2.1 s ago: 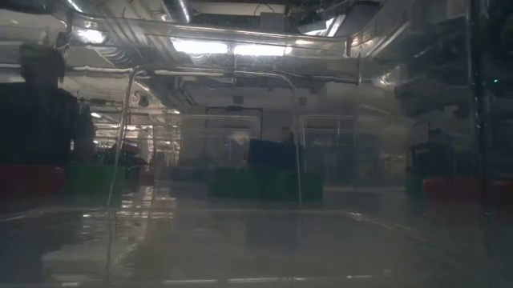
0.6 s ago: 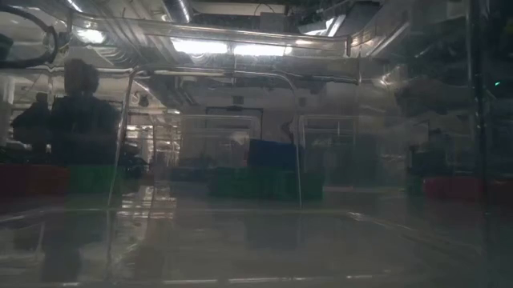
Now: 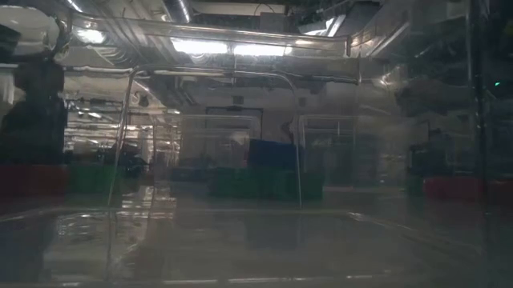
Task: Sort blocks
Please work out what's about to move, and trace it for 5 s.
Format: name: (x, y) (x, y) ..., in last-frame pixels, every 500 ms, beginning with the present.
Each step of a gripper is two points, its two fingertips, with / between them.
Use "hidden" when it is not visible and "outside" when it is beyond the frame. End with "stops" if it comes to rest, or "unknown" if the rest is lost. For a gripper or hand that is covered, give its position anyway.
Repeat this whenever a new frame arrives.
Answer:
blue block: hidden hidden (66, 76) (165, 77) (196, 86) (196, 91) (200, 142) (202, 168) stops
robot's left gripper: outside outside (81, 58)/(81, 57) (184, 65)/(184, 65) (199, 79)/(199, 79) (200, 80)/(202, 81) (192, 82)/(204, 83) (191, 58)/(201, 51) (114, 31)/outside outside outside
robot's right gripper: (399, 101)/(397, 95) (398, 100)/(396, 94) (398, 99)/(396, 93) (398, 99)/(396, 93) (398, 99)/(397, 92) (398, 99)/(397, 92) (397, 97)/(397, 90) (397, 82)/(395, 76) (402, 74)/(397, 70) (408, 68)/(399, 67) (409, 71)/(399, 70)

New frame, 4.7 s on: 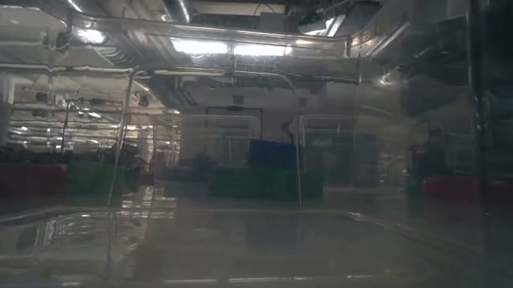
blue block: hidden hidden hidden hidden hidden hidden hidden (168, 32) (219, 67) (214, 93) (213, 110)
robot's left gripper: outside outside outside outside outside outside outside (176, 22)/(176, 22) (222, 67)/(222, 67) (214, 95)/(216, 95) (210, 91)/(218, 90)
robot's right gripper: (408, 68)/(399, 67) (409, 76)/(399, 74) (409, 86)/(399, 83) (407, 87)/(398, 84) (405, 89)/(398, 85) (405, 89)/(398, 85) (404, 82)/(397, 79) (404, 80)/(397, 77) (402, 83)/(396, 79) stops

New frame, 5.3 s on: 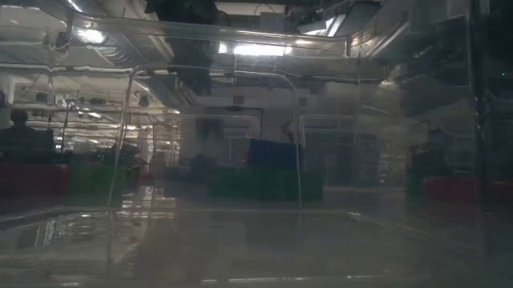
blue block: (209, 130) (205, 166) stops
long blue block: (275, 155) (275, 155) (275, 155) (275, 155) (275, 155) (275, 155) (275, 155) (271, 160) (269, 169) (277, 183) (277, 183)
green block: (239, 183) (239, 183) (239, 183) (239, 183) (239, 183) (239, 183) (239, 183) (237, 183) (232, 183) (220, 183) (220, 183)
robot's left gripper: (200, 95)/(207, 94) (227, 71)/(232, 65) (239, 59)/(244, 52) (247, 53)/(252, 44) (271, 96)/(272, 90) (276, 113)/(270, 110) (280, 134)/(273, 134) (273, 147)/(267, 151) (269, 150)/(268, 151) (270, 150)/(270, 150) (250, 158)/(254, 157)

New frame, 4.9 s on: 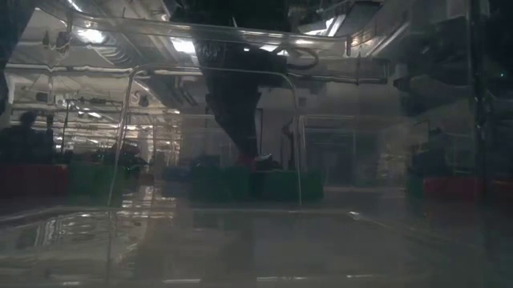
long blue block: (277, 183) (280, 183) (293, 184) (308, 184) (309, 184) (314, 184) (321, 184) (324, 184) (323, 183) (319, 181) (325, 184)
robot's left gripper: (250, 158)/(253, 157) (255, 156)/(261, 154) (271, 177)/(276, 180) (316, 165)/(323, 168) (288, 152)/(293, 153) (288, 175)/(294, 180) (300, 175)/(307, 179) (306, 182)/(313, 187) (302, 184)/(310, 188) (298, 185)/(306, 190) (305, 180)/(313, 185)
robot's right gripper: (400, 86)/(396, 83) (400, 86)/(396, 82) (400, 85)/(396, 82) (398, 91)/(393, 87) (390, 116)/(381, 110) (377, 150)/(357, 140) (354, 165)/(338, 153) (342, 177)/(327, 165) (348, 187)/(328, 176) (347, 155)/(328, 147) (346, 174)/(329, 164)

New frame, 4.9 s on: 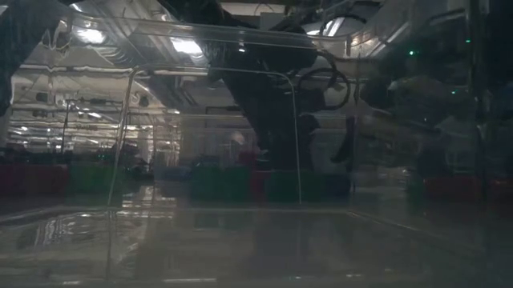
long blue block: (325, 184) (325, 184) (325, 184) (327, 184) (329, 184) (318, 145) (307, 105) (279, 80) (252, 82) (251, 86) (242, 121)
robot's left gripper: (305, 181)/(313, 186) (306, 180)/(314, 185) (306, 180)/(314, 185) (310, 178)/(318, 182) (311, 177)/(319, 181) (293, 112)/(299, 112) (237, 60)/(240, 58) (194, 67)/(196, 65) (179, 76)/(183, 72) stops
robot's right gripper: (346, 169)/(330, 159) (338, 182)/(323, 172) (334, 184)/(322, 175) (336, 191)/(325, 179) (332, 188)/(322, 173) (331, 185)/(322, 174) (316, 114)/(311, 111) (258, 66)/(262, 59) (227, 79)/(232, 72) (233, 87)/(238, 76) (246, 78)/(250, 64)

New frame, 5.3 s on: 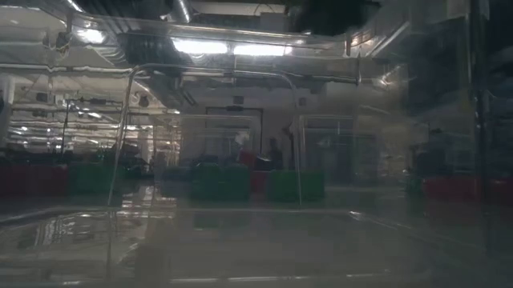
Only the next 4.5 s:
red block: (452, 189) (452, 189) (452, 189) (452, 189) (451, 189) (450, 189) (446, 185) (430, 168) (414, 151) (340, 42)
robot's left gripper: (184, 76)/(189, 71) (199, 83)/(204, 78) (201, 82)/(206, 76) (201, 82)/(206, 76) (201, 82)/(206, 76) (201, 82)/(206, 76) (200, 82)/(206, 76) (200, 82)/(206, 76) (201, 82)/(206, 76) (204, 54)/(207, 44)
robot's right gripper: (306, 40)/(295, 31) (431, 94)/(396, 96) (477, 158)/(435, 156) (459, 171)/(436, 166) (450, 179)/(435, 175) (424, 177)/(406, 175) (447, 178)/(421, 174) (457, 197)/(427, 190) (421, 174)/(408, 171) (329, 33)/(317, 39)

